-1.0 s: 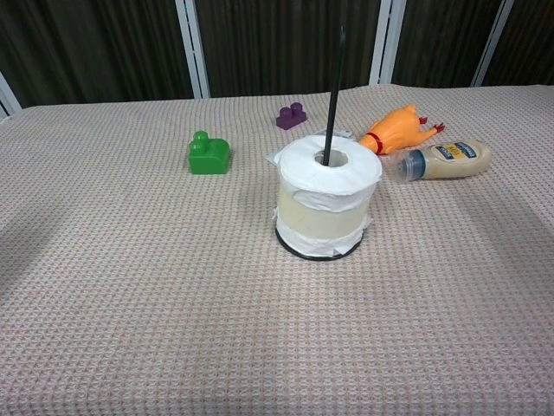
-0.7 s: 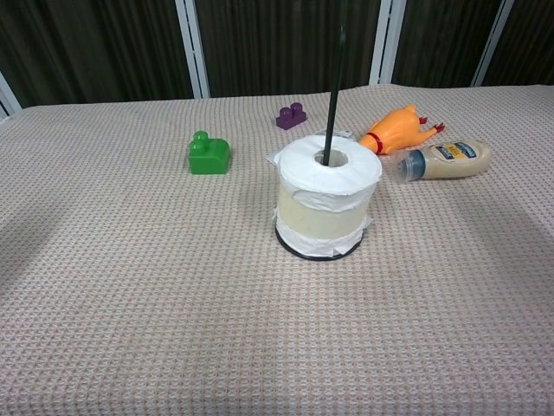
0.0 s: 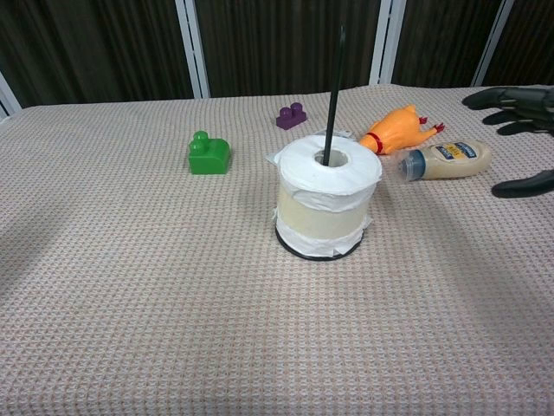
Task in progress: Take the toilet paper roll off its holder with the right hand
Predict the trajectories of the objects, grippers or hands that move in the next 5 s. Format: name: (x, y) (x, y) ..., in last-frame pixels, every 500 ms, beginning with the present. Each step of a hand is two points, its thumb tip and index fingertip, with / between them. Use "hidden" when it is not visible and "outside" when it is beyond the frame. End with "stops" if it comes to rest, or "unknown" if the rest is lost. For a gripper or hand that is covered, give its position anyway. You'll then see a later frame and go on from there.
white toilet paper roll: (325, 195) (325, 195) (325, 195) (322, 195) (312, 186) (299, 136) (284, 29) (391, 7) (479, 78) (472, 193) (471, 232)
black wire roll holder: (325, 173) (325, 173) (325, 173) (324, 174) (317, 175) (301, 179) (294, 180) stops
five-fingered robot hand: (493, 191)/(463, 101) (387, 207)/(370, 121) (351, 211)/(342, 127) (334, 224)/(331, 139) (319, 211)/(323, 130) (306, 162)/(318, 73) outside outside (503, 89)/(507, 23) (483, 218)/(469, 123) (483, 253)/(447, 151)

